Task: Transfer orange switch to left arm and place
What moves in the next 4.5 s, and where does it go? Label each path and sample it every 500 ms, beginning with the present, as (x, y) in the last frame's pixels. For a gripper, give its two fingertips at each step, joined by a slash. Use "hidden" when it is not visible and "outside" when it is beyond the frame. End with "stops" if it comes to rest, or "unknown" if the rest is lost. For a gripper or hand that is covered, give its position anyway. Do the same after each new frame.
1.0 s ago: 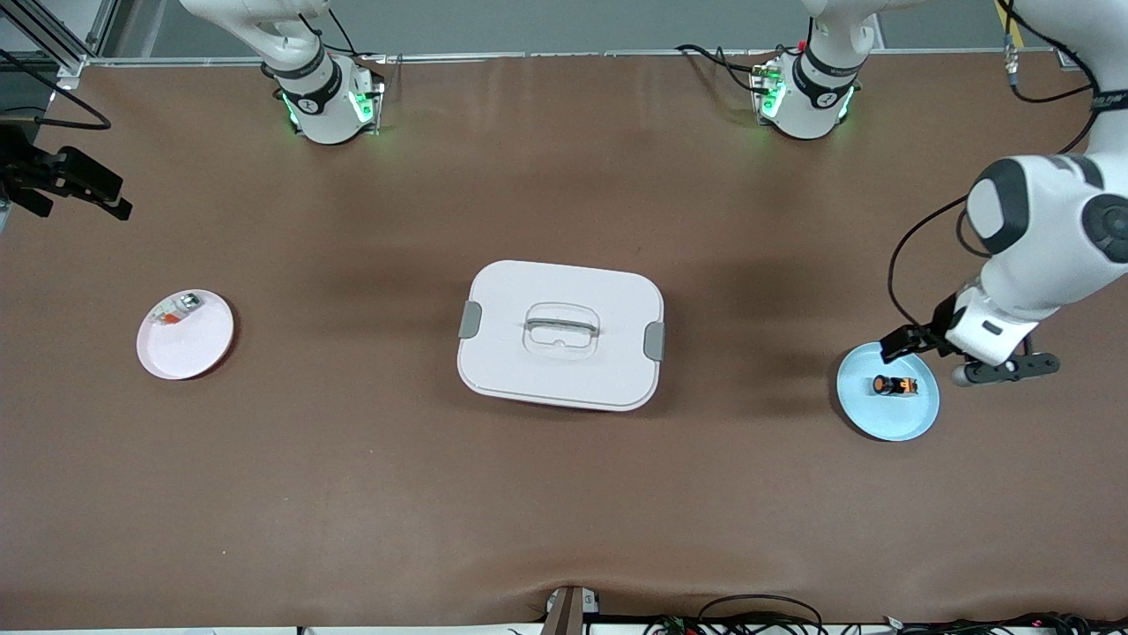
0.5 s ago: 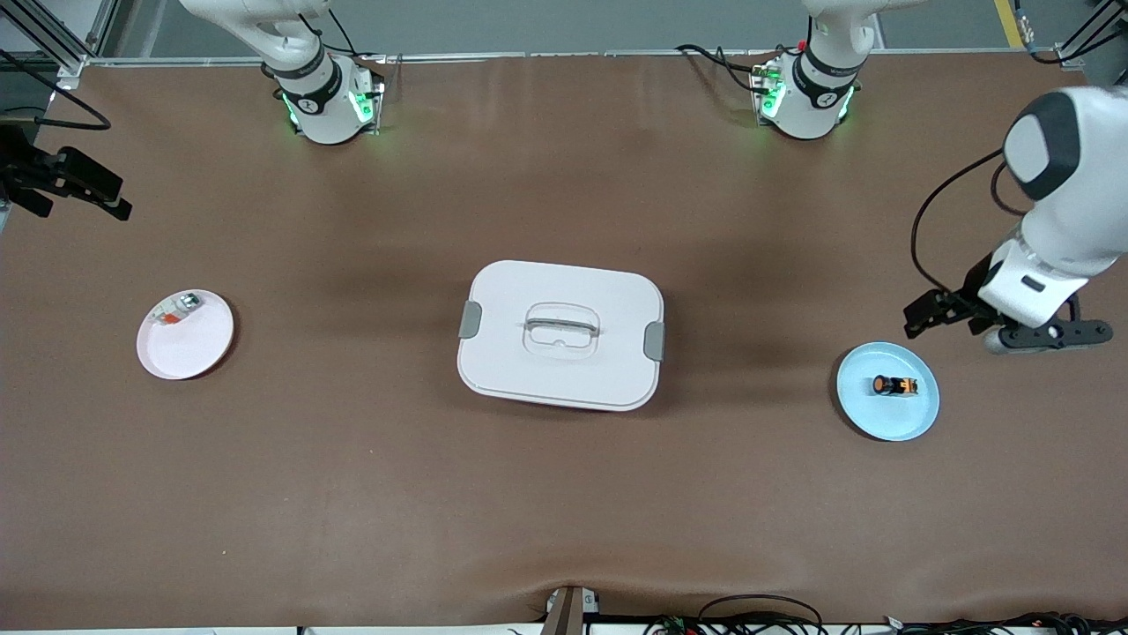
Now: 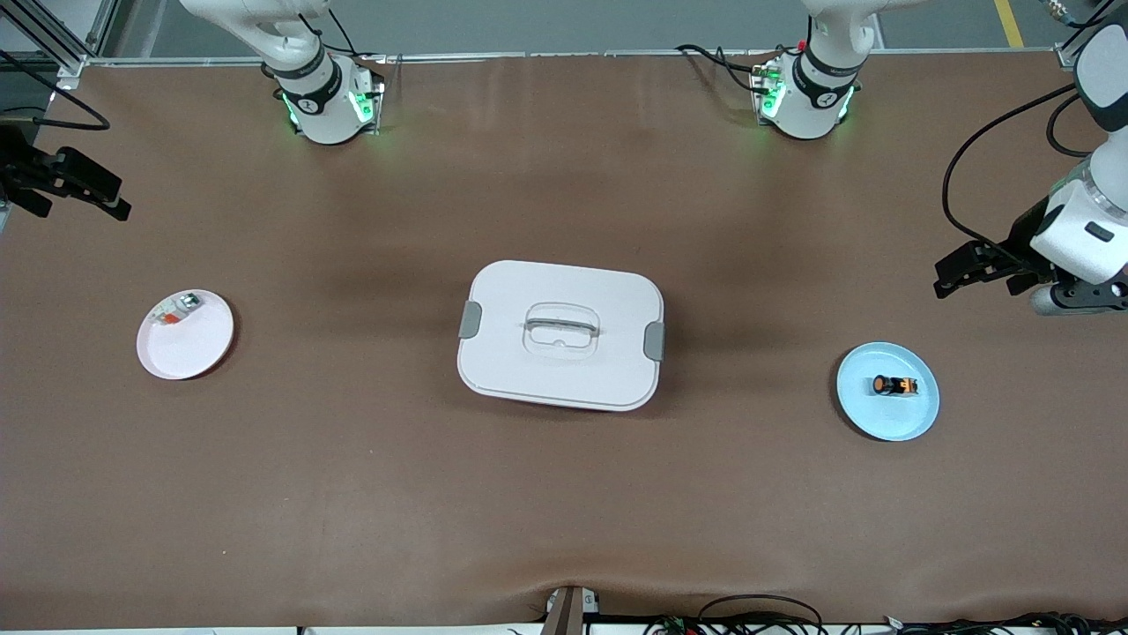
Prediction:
robot's left gripper: (940, 293)/(1007, 290) (933, 298)/(999, 295) (937, 299)/(1003, 296) (927, 297)/(994, 296) (918, 292)/(987, 291) (920, 292)/(989, 291) (928, 293)/(996, 291) (932, 283)/(1003, 282) (925, 266)/(999, 268) (932, 265)/(1006, 267)

